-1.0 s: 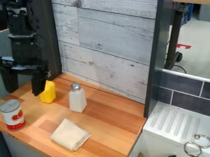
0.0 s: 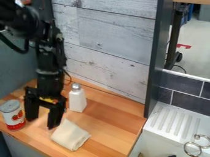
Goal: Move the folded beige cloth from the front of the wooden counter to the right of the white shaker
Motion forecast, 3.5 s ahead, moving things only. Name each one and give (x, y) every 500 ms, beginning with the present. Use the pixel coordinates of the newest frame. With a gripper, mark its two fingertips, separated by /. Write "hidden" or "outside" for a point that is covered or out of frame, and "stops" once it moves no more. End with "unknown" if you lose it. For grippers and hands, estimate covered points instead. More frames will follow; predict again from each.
folded beige cloth: (70, 135) (70, 135) (74, 133) (92, 126) (109, 119) (112, 116) stops
black robot gripper: (32, 120)/(52, 128) (48, 134)/(66, 143) (62, 142)/(78, 152) (81, 134)/(96, 143) (99, 127)/(114, 134) (90, 115)/(106, 122) (53, 98)/(70, 107) (12, 93)/(28, 102)

